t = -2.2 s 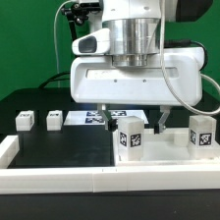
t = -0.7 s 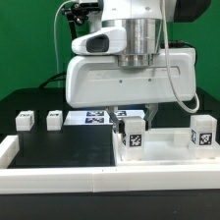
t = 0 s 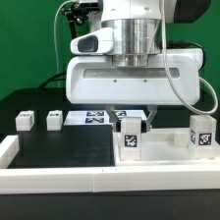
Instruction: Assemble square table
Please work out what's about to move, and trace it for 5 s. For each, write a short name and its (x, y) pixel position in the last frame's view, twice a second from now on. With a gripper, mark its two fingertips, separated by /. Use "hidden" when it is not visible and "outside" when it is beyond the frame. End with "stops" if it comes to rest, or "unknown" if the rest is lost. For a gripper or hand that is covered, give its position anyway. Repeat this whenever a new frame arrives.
white square tabletop: (165, 153) (161, 153) stops
white table leg: (131, 139) (125, 139) stops
white table leg: (202, 137) (197, 139) stops
gripper: (122, 131)/(141, 132) (117, 130)/(134, 132) (109, 129)/(140, 134) (122, 117)/(156, 122) (130, 112)/(162, 118) (134, 109)/(160, 116) (138, 112)/(157, 119) (142, 112)/(154, 120) (146, 119)/(153, 129) (145, 124)/(152, 136) (143, 129)/(149, 141)

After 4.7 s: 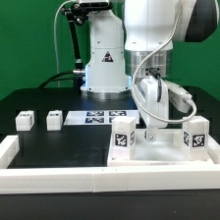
white square tabletop: (161, 154) (161, 154) (162, 153) (163, 153) (153, 151) (145, 147) (142, 144) (140, 140) (136, 137) (132, 134) (123, 132)
white table leg: (124, 139) (124, 139) (128, 139) (131, 140) (127, 140) (132, 139) (148, 135) (166, 129) (172, 122) (171, 116) (161, 111)
white table leg: (196, 139) (196, 139) (199, 138) (201, 137) (192, 133) (188, 128) (183, 121) (173, 113) hidden hidden hidden
gripper: (144, 127)/(150, 139) (144, 131)/(148, 139) (144, 135)/(145, 136) (143, 135)/(144, 136) (129, 132)/(130, 133) (117, 131)/(119, 133) (103, 133)/(105, 134) (99, 134)/(102, 134) (102, 138)/(105, 138) (102, 140)/(105, 139) (106, 141)/(108, 140)

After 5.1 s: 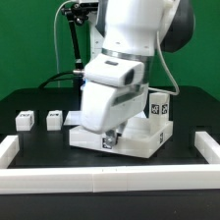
white square tabletop: (121, 132) (108, 133) (118, 137) (127, 141) (140, 145) (155, 149) (164, 152) stops
white table leg: (159, 110) (141, 107) hidden hidden hidden hidden hidden hidden hidden (182, 116) (182, 116)
white table leg: hidden (90, 106) (96, 108) (102, 110) (109, 112) (119, 116) (125, 117) stops
gripper: (111, 143)/(112, 142) (110, 145)/(110, 144) (133, 152)/(133, 150) (141, 156)/(141, 155) (145, 158)/(144, 156) (176, 167)/(175, 165) (173, 169)/(170, 161) (172, 168)/(167, 147) (171, 164)/(166, 143) (162, 111)/(165, 100) (144, 110)/(157, 100)

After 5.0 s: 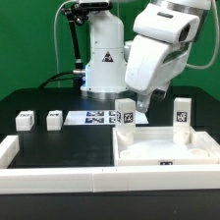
gripper: (144, 110)/(157, 100) (123, 107)/(141, 99) (83, 102)/(112, 98) (66, 101)/(96, 98) (35, 102)/(68, 100) (32, 106)/(65, 104) (39, 111)/(69, 109) (41, 113)/(70, 111) (41, 114)/(69, 113) (41, 115)/(69, 112) (40, 118)/(68, 116)

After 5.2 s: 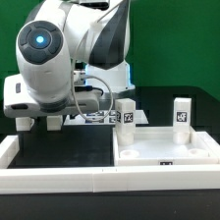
white table leg: (55, 120) (56, 120) (57, 120) (64, 103) (68, 83) (70, 81) (70, 72) (73, 75) (79, 71) (99, 64) (131, 65)
gripper: (40, 119)/(68, 117) (44, 120)/(66, 118) (49, 119)/(61, 118) (57, 101)/(70, 99) (60, 83)/(73, 81) (65, 77)/(79, 76) (62, 68)/(77, 67) (65, 71)/(80, 70) (64, 64)/(81, 65) (84, 56)/(100, 57) (131, 57)/(149, 56)

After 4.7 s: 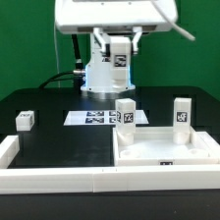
white table leg: (120, 63) (138, 67) (129, 77) (169, 99) (179, 106) (191, 123) (197, 124) (199, 125) (200, 129) (200, 131) (196, 131)
gripper: (110, 55)/(127, 55) (128, 58)/(146, 57) (121, 65)/(139, 65) (157, 90)/(175, 89) (174, 101)/(192, 100) (177, 114)/(195, 113) (186, 116)/(204, 115) (189, 117)/(207, 116) (190, 122)/(208, 120) (190, 123)/(208, 122) (179, 126)/(218, 123)

